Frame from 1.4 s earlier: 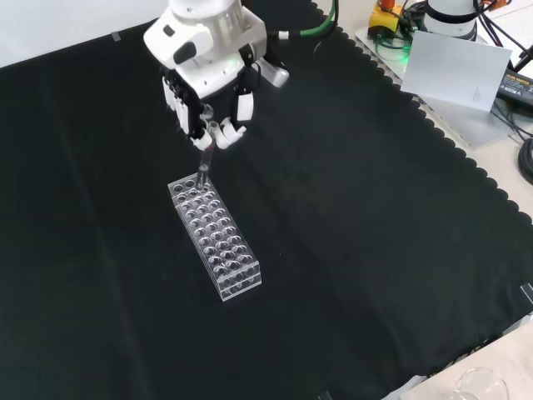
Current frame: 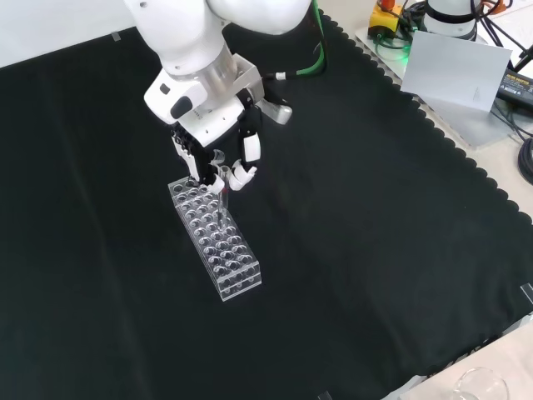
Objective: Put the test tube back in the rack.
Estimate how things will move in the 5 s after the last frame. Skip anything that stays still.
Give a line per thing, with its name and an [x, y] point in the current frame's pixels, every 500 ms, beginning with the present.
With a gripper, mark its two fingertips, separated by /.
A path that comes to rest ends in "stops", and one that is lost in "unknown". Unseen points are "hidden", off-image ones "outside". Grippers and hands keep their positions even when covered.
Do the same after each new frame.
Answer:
clear test tube: [222, 198] [222, 208] [221, 214] [223, 219] [223, 223] [221, 228] [221, 232] [222, 236] [223, 239] stops
white and black robot gripper: [217, 188]/[232, 183] [217, 199]/[231, 194] [216, 205]/[230, 200] [216, 210]/[231, 205] [216, 215]/[231, 209] [213, 220]/[228, 214] [212, 226]/[227, 220] [214, 231]/[229, 226] [209, 228]/[232, 222] [200, 220]/[235, 211] [190, 211]/[239, 199]

